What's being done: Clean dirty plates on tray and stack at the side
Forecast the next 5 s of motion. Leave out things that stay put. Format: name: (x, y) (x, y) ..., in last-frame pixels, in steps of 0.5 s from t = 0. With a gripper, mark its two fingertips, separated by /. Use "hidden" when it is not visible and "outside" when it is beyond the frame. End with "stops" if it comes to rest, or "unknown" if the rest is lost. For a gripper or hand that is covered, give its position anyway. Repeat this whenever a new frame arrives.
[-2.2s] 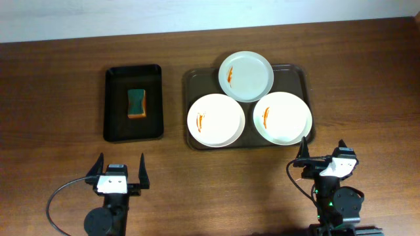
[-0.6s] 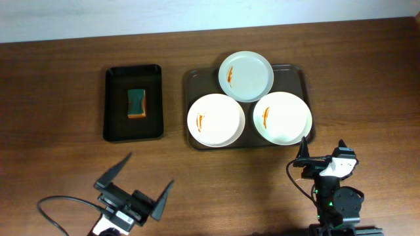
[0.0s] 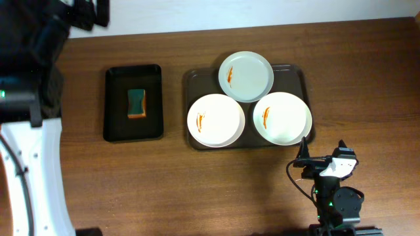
robot's left gripper: outside (97, 45)/(133, 51) (134, 110)/(155, 108) (131, 114)/(152, 114) (139, 116)/(141, 116) (140, 112)/(140, 112) (140, 101)/(140, 101) (129, 91)/(149, 90) (134, 93)/(145, 93) (128, 101)/(148, 101) (142, 105)/(142, 105)

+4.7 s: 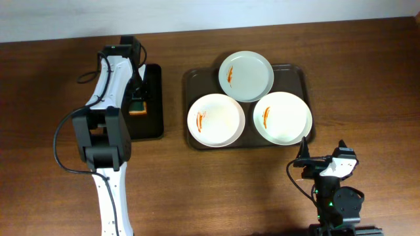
green and orange sponge: (138, 101) (136, 92) (135, 77) (123, 64) (120, 66) (121, 76) (128, 97) (133, 97) (187, 112) (224, 125) (224, 125)
robot's left gripper: (132, 104)/(149, 104) (138, 93)/(138, 93) (138, 78)/(138, 78) (128, 64)/(128, 64) (125, 89)/(125, 89) (130, 102)/(130, 102) (122, 75)/(122, 75) (136, 92)/(136, 92) (206, 117)/(206, 117) (200, 113)/(223, 116) (192, 117)/(223, 122)
robot's right gripper: (305, 138)/(340, 141) (305, 138)/(340, 141) (305, 138)/(340, 141) (305, 138)/(340, 141) (305, 138)/(339, 141) (305, 138)/(340, 141) (305, 138)/(340, 141) (305, 138)/(340, 141) (305, 138)/(340, 141) (305, 138)/(340, 141) (299, 137)/(332, 136)

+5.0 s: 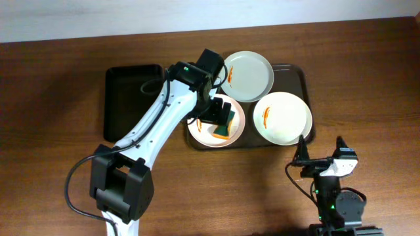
robot's left gripper: (192, 117)/(223, 122) (190, 115)/(221, 121) (180, 112)/(208, 115) (178, 114)/(209, 117) (189, 115)/(217, 119) (211, 121)/(234, 129) (217, 122)/(232, 126) (221, 122)/(221, 122) (205, 114)/(228, 114) (212, 123)/(227, 124) (218, 118)/(231, 120)
robot's right gripper: (299, 137)/(332, 136) (295, 128)/(333, 109) (253, 99)/(263, 99) (243, 111)/(250, 110) (238, 112)/(244, 112) (239, 113)/(243, 112) (243, 111)/(247, 111) stops

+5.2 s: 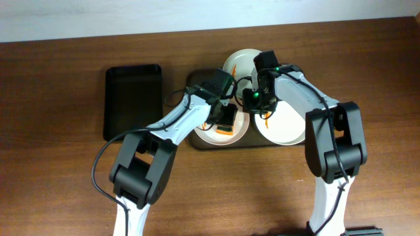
green and orange sponge: (226, 121) (212, 119) (206, 113) (195, 109) (194, 111) (136, 96) (137, 104) (140, 110) stops
pale pink plate: (221, 119) (219, 117) (217, 113) (216, 111) (215, 111) (211, 115) (230, 103) (243, 93) (296, 88) (343, 89) (343, 94)
robot's left gripper: (223, 120)/(231, 121) (192, 111)/(192, 111) (206, 117)/(206, 117) (205, 103)/(205, 103) (188, 110)/(188, 110) (130, 91)/(130, 91) (118, 91)/(147, 84) (113, 82)/(144, 74) stops
robot's right gripper: (245, 112)/(250, 112) (242, 112)/(249, 113) (244, 112)/(249, 113) (243, 113)/(249, 113) (243, 113)/(243, 113) (238, 114)/(238, 114) (265, 83)/(265, 83) (259, 66)/(260, 66) (330, 74)/(330, 74) (356, 95)/(380, 114) (267, 71)/(287, 70)

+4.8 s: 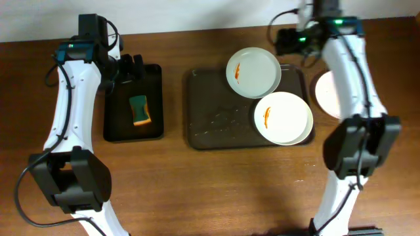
green and orange sponge: (140, 110) (140, 110) (140, 110) (140, 110) (140, 110) (140, 111) (140, 112) (142, 113) (138, 98) (135, 84) (135, 74)
grey-blue plate: (253, 73) (251, 70) (210, 108) (222, 109) stops
cream white plate: (283, 118) (283, 118) (283, 118) (294, 117) stops
robot's left gripper: (114, 82)/(144, 74) (114, 82)/(144, 74) (114, 82)/(144, 74) (114, 82)/(144, 74) (130, 103)/(157, 96) (143, 113)/(143, 113) (133, 120)/(145, 118) (130, 114)/(157, 111) (121, 112)/(150, 108) (141, 115)/(141, 115) (138, 76)/(138, 76)
robot's right gripper: (273, 49)/(300, 48) (276, 74)/(276, 74) (238, 109)/(239, 109) (233, 108)/(260, 107) (229, 104)/(255, 103) stops

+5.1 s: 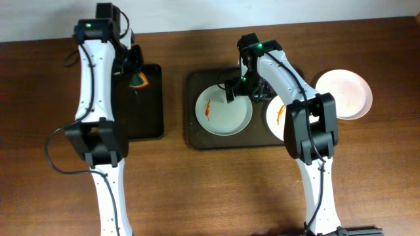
green and orange sponge: (137, 75) (127, 64) (136, 96) (131, 91) (163, 87) (203, 97) (216, 105) (219, 107) (217, 110) (222, 111) (228, 113)
robot's left gripper: (137, 70)/(137, 70) (127, 62)/(128, 62) (137, 94)/(137, 94) (124, 79)/(124, 79) (132, 67)/(132, 67) (210, 96)/(210, 96) (190, 97)/(213, 93) (159, 96)/(171, 93) (208, 106)/(227, 108) (222, 112)/(222, 112) (206, 109)/(206, 109)
robot's right gripper: (229, 103)/(255, 102) (229, 103)/(255, 102) (229, 103)/(255, 102) (229, 103)/(255, 102) (227, 100)/(253, 99) (231, 103)/(257, 104) (235, 106)/(256, 108) (250, 114)/(251, 114) stops

